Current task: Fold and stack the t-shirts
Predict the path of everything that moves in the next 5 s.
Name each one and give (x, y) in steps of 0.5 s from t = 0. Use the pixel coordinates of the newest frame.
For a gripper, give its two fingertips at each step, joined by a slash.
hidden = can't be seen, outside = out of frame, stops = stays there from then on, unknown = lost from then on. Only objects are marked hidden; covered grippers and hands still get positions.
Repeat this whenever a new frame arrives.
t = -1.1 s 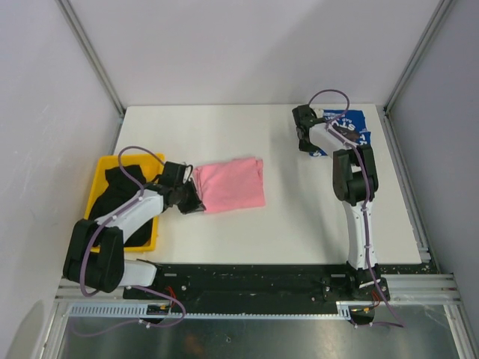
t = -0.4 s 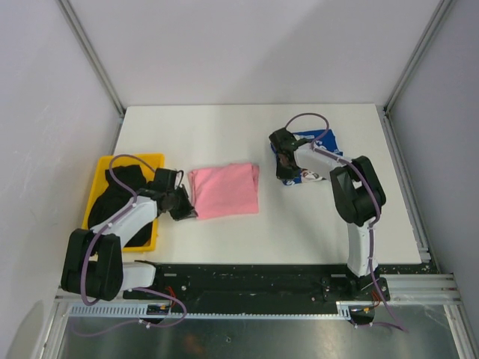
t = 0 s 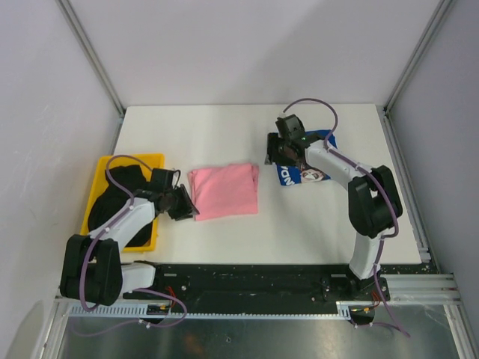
pink folded t-shirt: (225, 191) (225, 191) (225, 191) (225, 191) (225, 191) (227, 188) (230, 181) (239, 172) (265, 154) (294, 139) (309, 138)
robot's left gripper: (193, 215)/(197, 212) (188, 217)/(199, 211) (188, 218)/(200, 211) (190, 220)/(202, 213) (198, 216)/(206, 212) (205, 201)/(205, 201) (208, 194)/(208, 194) (217, 183)/(217, 183) (240, 165)/(240, 165) (272, 150)/(272, 150) (291, 146)/(291, 146)
robot's right gripper: (266, 164)/(279, 165) (248, 165)/(263, 166) (244, 167)/(259, 167) (240, 169)/(253, 169) (241, 172)/(248, 172) (245, 173)/(245, 173) (244, 163)/(244, 163) (252, 156)/(252, 156) (277, 137)/(277, 137) (305, 122)/(305, 122) (319, 119)/(319, 119)

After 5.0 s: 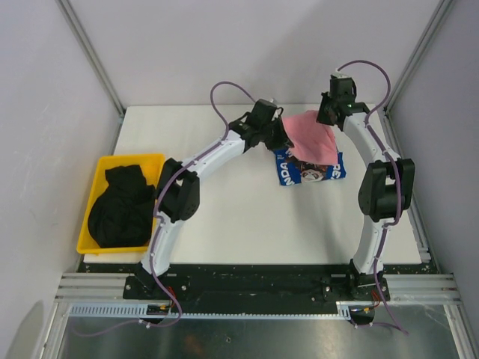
pink folded t-shirt: (310, 138) (312, 135) (310, 149) (308, 150) (306, 150) (306, 148) (312, 142) (328, 129) (342, 118) stops
blue printed folded t-shirt: (308, 157) (308, 157) (308, 157) (308, 157) (308, 157) (307, 156) (312, 150) (328, 137) (342, 125) (345, 124) (347, 124)
robot's left gripper: (293, 146)/(293, 146) (295, 145)/(295, 145) (287, 168)/(292, 166) (281, 175)/(286, 173) (256, 178)/(262, 176) (232, 179)/(238, 177) (227, 178)/(233, 175) (226, 178)/(232, 175) (226, 177)/(232, 174) (225, 176)/(231, 174) (212, 179)/(227, 174)
robot's right gripper: (320, 119)/(320, 119) (324, 116)/(324, 116) (320, 116)/(333, 119) (322, 133)/(333, 137) (293, 169)/(304, 172) (276, 179)/(285, 182) (283, 166)/(289, 171) (307, 145)/(312, 150) (317, 137)/(321, 142) (322, 136)/(327, 142) (299, 140)/(312, 149)

